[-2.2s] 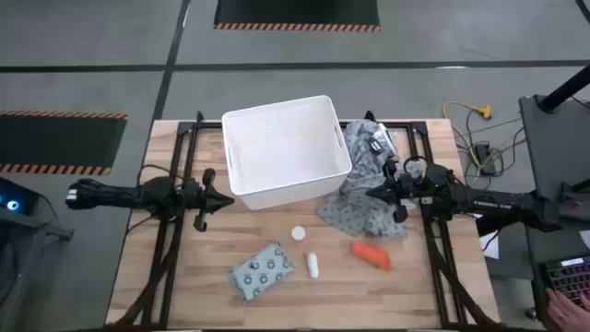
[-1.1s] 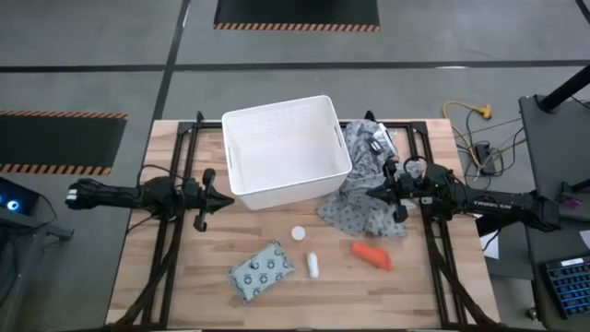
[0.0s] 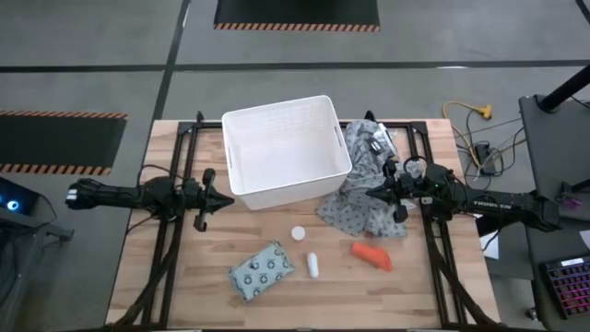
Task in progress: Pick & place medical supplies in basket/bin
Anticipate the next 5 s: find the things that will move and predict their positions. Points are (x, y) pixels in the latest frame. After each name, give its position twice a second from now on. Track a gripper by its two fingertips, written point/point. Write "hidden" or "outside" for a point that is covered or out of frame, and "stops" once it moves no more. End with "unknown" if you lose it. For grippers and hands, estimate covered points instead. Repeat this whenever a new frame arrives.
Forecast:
orange plastic bottle: (372, 255) (372, 255) (372, 255) (372, 255) (372, 255) (372, 255) (372, 255) (372, 255) (362, 257) (331, 208) (304, 151)
robot's right gripper: (366, 193)/(366, 193) (368, 192)/(368, 192) (382, 175)/(377, 173) (364, 194)/(361, 188) (353, 228)/(353, 216) (362, 265)/(362, 252) (362, 260)/(366, 246) (363, 259)/(366, 247) (355, 256)/(355, 253) (312, 219)/(313, 215) (300, 144)/(303, 140)

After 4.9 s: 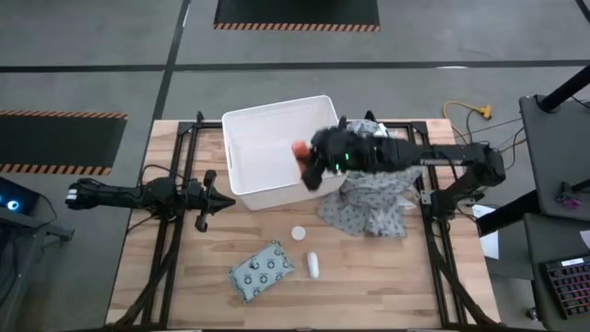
orange plastic bottle: (303, 160) (304, 127) (301, 134) (296, 148) (298, 155) stops
robot's right gripper: (297, 156)/(300, 153) (296, 124)/(299, 121) (292, 131)/(295, 128) (290, 146)/(293, 143) (293, 152)/(297, 147) (291, 152)/(301, 142) (282, 141)/(289, 127) (281, 204)/(281, 187) (296, 238)/(295, 223) (298, 244)/(297, 224) (298, 242)/(297, 222)

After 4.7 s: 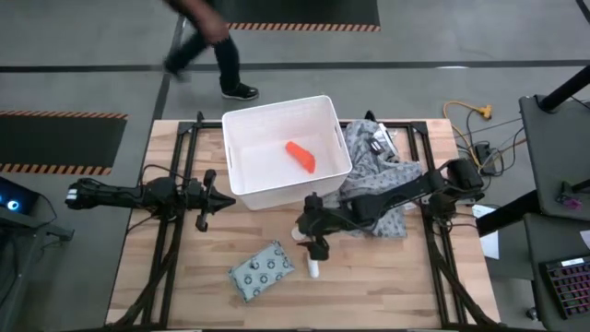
pill bottle with white cap: (298, 234) (298, 234) (298, 234) (298, 234) (298, 234) (294, 233) (290, 231) (283, 220) (280, 196) (279, 142) (291, 123)
robot's right gripper: (297, 243)/(296, 223) (297, 240)/(296, 221) (298, 240)/(296, 220) (294, 241)/(293, 221) (296, 243)/(296, 226) (292, 241)/(293, 229) (292, 240)/(293, 229) (277, 225)/(277, 213) (275, 204)/(274, 191) (270, 147)/(274, 136) (281, 124)/(288, 117)

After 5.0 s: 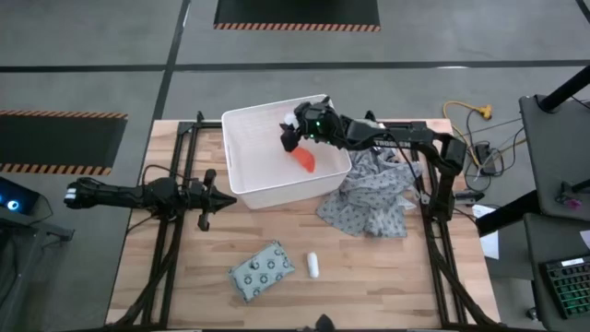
pill bottle with white cap: (291, 123) (292, 125) hidden hidden hidden hidden hidden (268, 153) stops
robot's right gripper: (281, 124)/(288, 117) (284, 128)/(290, 121) (275, 133)/(281, 124) (263, 146)/(269, 139) (264, 151)/(269, 144) (261, 153)/(269, 143) (257, 134)/(266, 122) (286, 171)/(293, 158) (305, 217)/(316, 202) (315, 239)/(331, 225) (307, 258)/(323, 245)

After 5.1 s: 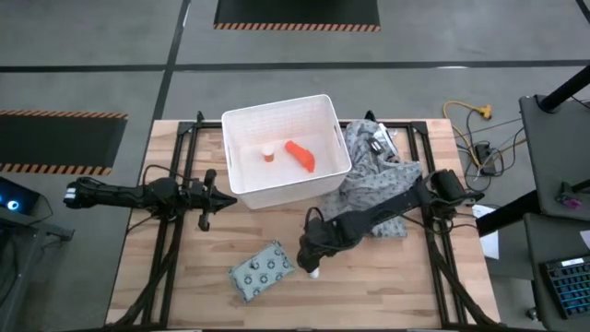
white gauze roll: (313, 265) hidden hidden hidden hidden (296, 217) (298, 160) (300, 141) hidden hidden (259, 184)
robot's right gripper: (308, 260)/(324, 247) (308, 268)/(324, 256) (310, 268)/(322, 259) (317, 264)/(323, 258) (315, 258)/(317, 256) (289, 225)/(290, 222) (296, 162)/(298, 160) (301, 148)/(303, 146) (296, 150)/(302, 143) (281, 156)/(285, 143) (317, 178)/(316, 168)

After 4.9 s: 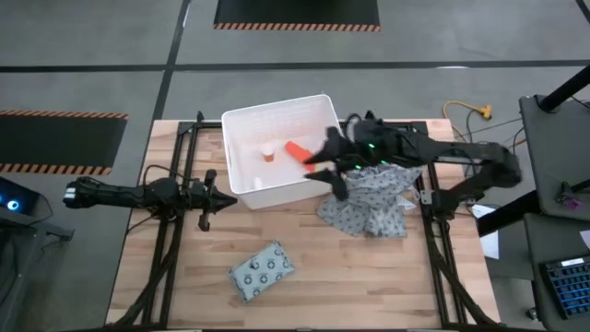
robot's left gripper: (236, 201)/(236, 201) (236, 201)/(236, 201) (236, 201)/(236, 201) (236, 201)/(236, 201) (235, 196)/(234, 199) (211, 177)/(204, 189) (212, 163)/(203, 175) (263, 200)/(260, 212) (267, 246)/(266, 259) (256, 258)/(256, 269) (254, 259)/(255, 270)
robot's right gripper: (303, 175)/(303, 164) (364, 175)/(363, 169) (378, 184)/(378, 181) (376, 187)/(375, 186) (376, 182)/(376, 182) (375, 182)/(375, 182) (375, 182)/(375, 182) (373, 185)/(373, 185) stops

